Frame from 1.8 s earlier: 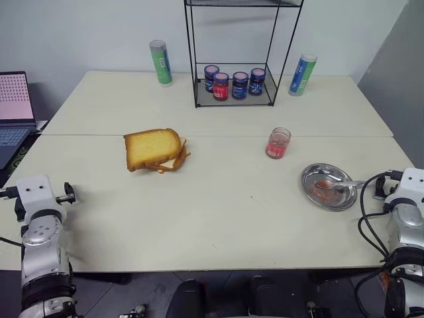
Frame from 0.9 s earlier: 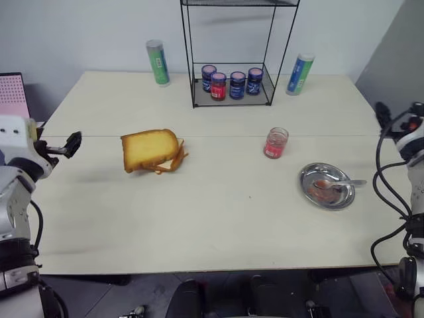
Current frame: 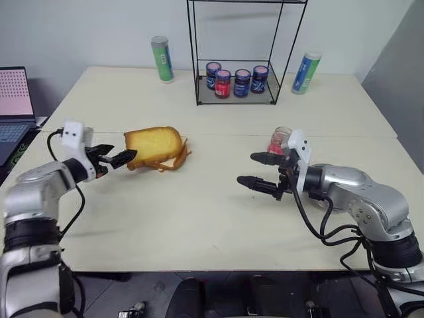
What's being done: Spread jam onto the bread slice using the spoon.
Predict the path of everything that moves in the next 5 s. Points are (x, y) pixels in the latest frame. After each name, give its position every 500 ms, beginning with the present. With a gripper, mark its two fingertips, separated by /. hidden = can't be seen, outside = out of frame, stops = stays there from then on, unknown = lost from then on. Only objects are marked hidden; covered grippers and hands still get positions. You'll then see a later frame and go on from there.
toasted bread slice: (153, 148) (153, 148) (154, 147) (158, 142) (161, 125) (204, 166) (224, 191) stops
left gripper: (137, 152)/(114, 146) (142, 163)/(123, 163) (141, 166)/(132, 166) (139, 157)/(135, 155) (144, 129)/(140, 127) (181, 173)/(178, 171) (196, 200)/(193, 197) (196, 204)/(194, 201) (192, 211)/(185, 197) (222, 172)/(211, 139) (269, 183)/(262, 150)
right gripper: (237, 179)/(250, 156) (231, 182)/(244, 158) (227, 182)/(241, 158) (228, 178)/(242, 154) (232, 172)/(246, 148) (253, 170)/(269, 149) (268, 170)/(285, 149) (271, 170)/(288, 149) (280, 170)/(299, 151) (322, 156)/(346, 147) (383, 184)/(386, 189)

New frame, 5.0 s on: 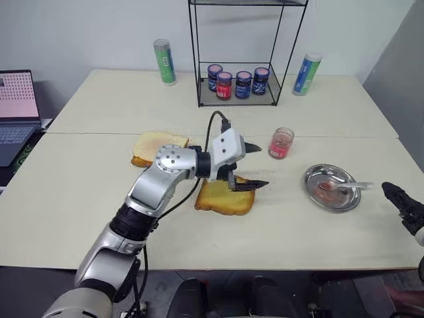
metal spoon: (339, 184) (339, 184) (339, 184) (339, 183) (330, 158) (306, 121) (288, 127) (281, 135) (284, 133) (288, 126) (293, 121)
left gripper: (269, 183)/(262, 150) (287, 182)/(278, 147) (281, 183)/(271, 149) (276, 183)/(266, 150) (261, 172)/(249, 143) (240, 157)/(221, 135) (236, 161)/(215, 139) stops
right gripper: (383, 184)/(386, 189) (360, 176)/(362, 184) (358, 175)/(358, 182) (360, 174)/(360, 180) (350, 143)/(351, 148) (317, 98)/(318, 103) (289, 109)/(291, 114) (280, 121)/(282, 125) (289, 117)/(290, 121) (303, 108)/(304, 113) (311, 104)/(312, 109)

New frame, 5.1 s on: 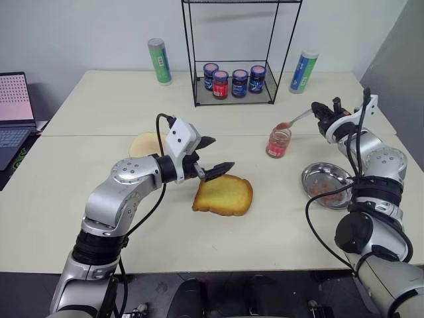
metal spoon: (294, 121) (272, 120) (224, 166) (224, 180) (224, 178) (224, 178) (243, 184) (223, 182) (237, 186) (268, 158) (334, 171)
left gripper: (235, 163)/(216, 140) (214, 170)/(196, 145) (184, 211)/(164, 185) (165, 199)/(142, 177) (157, 211)/(134, 189) (164, 209)/(142, 184) (168, 208)/(148, 182) (169, 205)/(150, 179) (173, 204)/(154, 177) (201, 183)/(186, 152) (243, 191)/(238, 156)
right gripper: (313, 103)/(313, 109) (290, 102)/(291, 108) (231, 142)/(233, 147) (228, 156)/(231, 161) (229, 154)/(231, 159) (232, 156)/(235, 160) (250, 162)/(252, 166) (229, 160)/(232, 164) (244, 164)/(247, 168) (282, 137)/(284, 142) (356, 156)/(358, 162)

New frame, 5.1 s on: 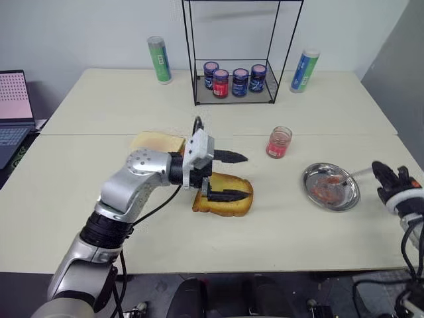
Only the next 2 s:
metal spoon: (349, 176) (343, 177) (337, 178) stops
left gripper: (252, 194)/(248, 159) (254, 193)/(250, 158) (256, 193)/(252, 158) (256, 193)/(254, 158) (216, 179)/(209, 148)
right gripper: (373, 163)/(374, 168) (366, 166)/(367, 172) (359, 168)/(359, 175) (368, 162)/(369, 182) (368, 146)/(374, 156)

